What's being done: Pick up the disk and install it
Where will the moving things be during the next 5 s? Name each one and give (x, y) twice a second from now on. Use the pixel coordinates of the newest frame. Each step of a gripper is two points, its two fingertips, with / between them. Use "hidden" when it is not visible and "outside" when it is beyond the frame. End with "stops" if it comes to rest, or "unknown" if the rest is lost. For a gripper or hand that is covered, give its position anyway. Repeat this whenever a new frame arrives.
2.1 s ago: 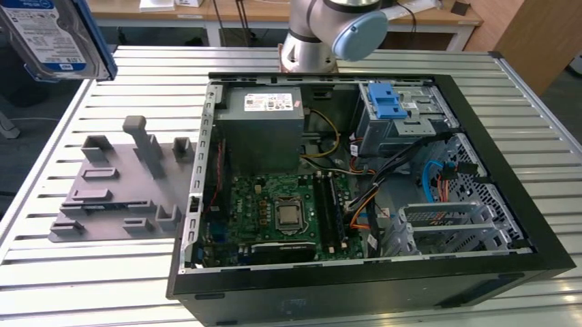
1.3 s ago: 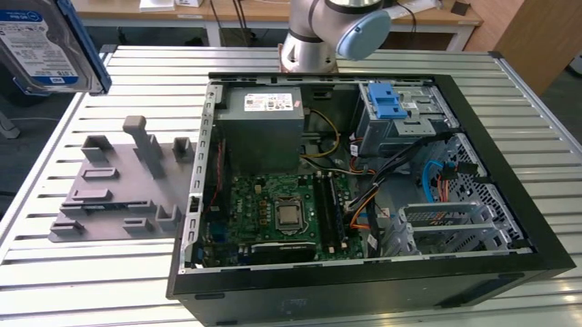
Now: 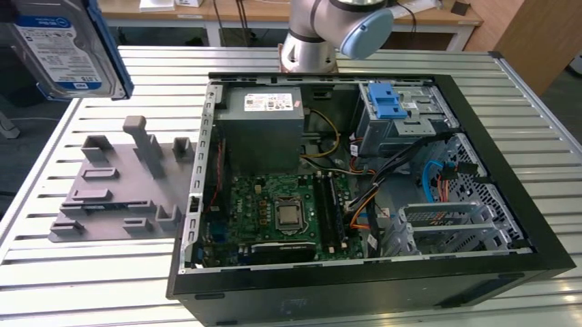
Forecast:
hard disk in blue caddy: (65, 45) (84, 45) (102, 45) (121, 45) (139, 45) (158, 46) (176, 47) (199, 47) (211, 46) (218, 37) (220, 39)
gripper: (26, 14)/(14, 26) (47, 14)/(36, 26) (68, 14)/(59, 26) (89, 15)/(81, 26) (110, 15)/(102, 27) (130, 16)/(124, 27) (151, 18)/(145, 29) (171, 18)/(166, 30) (190, 18)/(186, 30) (193, 8)/(190, 20) (192, 5)/(188, 16)

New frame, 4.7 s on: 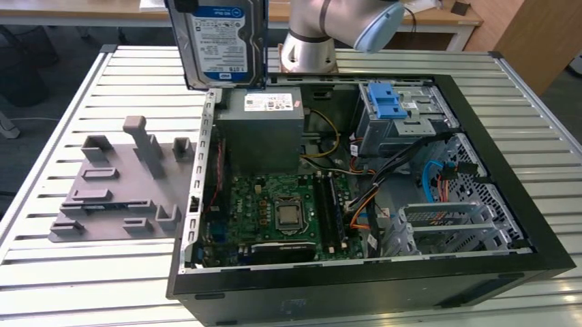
hard disk in blue caddy: (221, 34) (219, 42) (218, 50) (221, 59) (234, 60) (255, 61) (280, 61) (297, 61) (303, 67) (312, 71) (327, 74)
gripper: (192, 3)/(189, 15) (191, 8)/(187, 20) (189, 18)/(185, 31) (189, 26)/(185, 39) (207, 28)/(204, 41) (229, 28)/(227, 42) (250, 29)/(249, 43) (271, 30)/(271, 43) (276, 34)/(277, 48) (277, 43)/(278, 58) (295, 46)/(296, 61)

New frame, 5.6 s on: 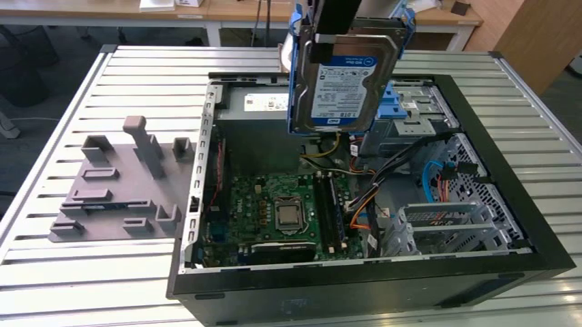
hard disk in blue caddy: (345, 78) (350, 79) (351, 79) (353, 81) (355, 86) (358, 96) (364, 106) (375, 113) (387, 120) (401, 132) (414, 143)
gripper: (314, 47)/(317, 62) (320, 48)/(323, 63) (320, 48)/(323, 63) (321, 48)/(324, 63) (323, 54)/(327, 69) (326, 65)/(330, 81) (331, 75)/(335, 93) (347, 79)/(352, 97) (354, 92)/(359, 111) (358, 111)/(364, 132) (372, 120)/(379, 143)

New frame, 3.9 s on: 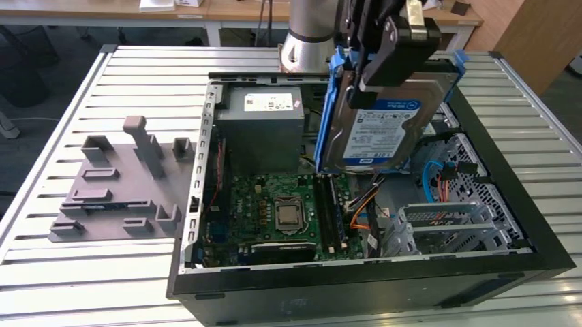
hard disk in blue caddy: (385, 118) (398, 130) (411, 141) (425, 153) (437, 156) (449, 159) (461, 163) (473, 166) (481, 168) (483, 170) (484, 174)
gripper: (353, 89)/(358, 108) (357, 107)/(363, 128) (367, 120)/(374, 142) (390, 122)/(398, 144) (413, 124)/(423, 146) (436, 125)/(447, 146) (444, 130)/(455, 152) (453, 136)/(465, 158) (464, 138)/(476, 160) (464, 140)/(477, 162) (467, 144)/(480, 166)

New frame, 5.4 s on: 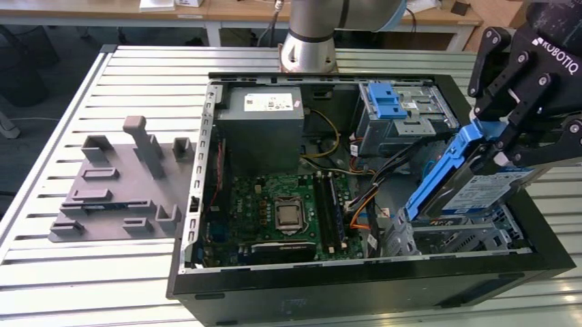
hard disk in blue caddy: (486, 178) (484, 180) (482, 183) (479, 186) (475, 189) (471, 192) (467, 196) (463, 199) (460, 201) (454, 207) (448, 215)
gripper: (468, 147)/(481, 169) (467, 150)/(480, 172) (465, 153)/(477, 175) (462, 156)/(474, 178) (460, 159)/(471, 181) (456, 164)/(467, 185) (453, 168)/(464, 189) (451, 171)/(461, 193) (448, 175)/(458, 196) (445, 179)/(455, 200) (442, 183)/(451, 204)

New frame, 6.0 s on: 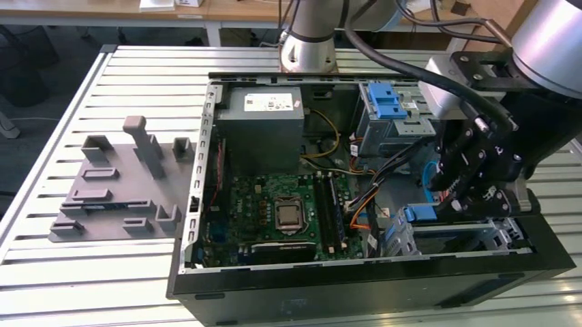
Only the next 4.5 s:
gripper: (436, 186)/(448, 213) (437, 196)/(442, 207) (437, 201)/(439, 207) (436, 202)/(438, 208) (439, 202)/(442, 208) (456, 201)/(459, 207) (466, 199)/(469, 205) (467, 190)/(470, 196) (464, 183)/(467, 188) (464, 179)/(467, 184)

